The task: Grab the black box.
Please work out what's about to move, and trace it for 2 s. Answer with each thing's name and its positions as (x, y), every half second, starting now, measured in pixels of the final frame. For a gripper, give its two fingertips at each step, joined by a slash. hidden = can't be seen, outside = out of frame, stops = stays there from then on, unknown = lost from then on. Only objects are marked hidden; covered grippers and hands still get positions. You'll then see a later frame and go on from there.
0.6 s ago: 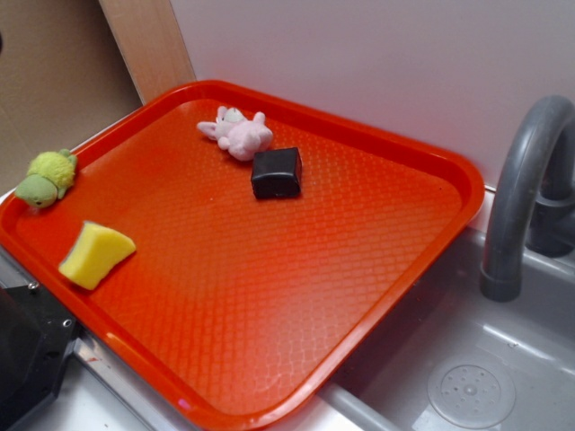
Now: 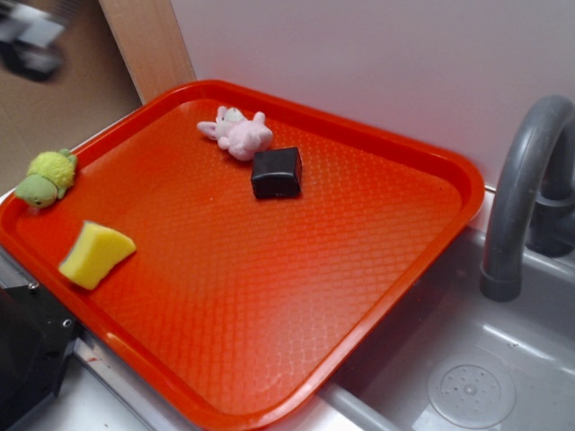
black box: (277, 173) (277, 173) (277, 173) (273, 178) (239, 147)
robot's right gripper: outside/(39, 76) (153, 113)/(223, 113) (231, 158)/(295, 149) (272, 176)/(332, 171) (237, 158)/(292, 157)

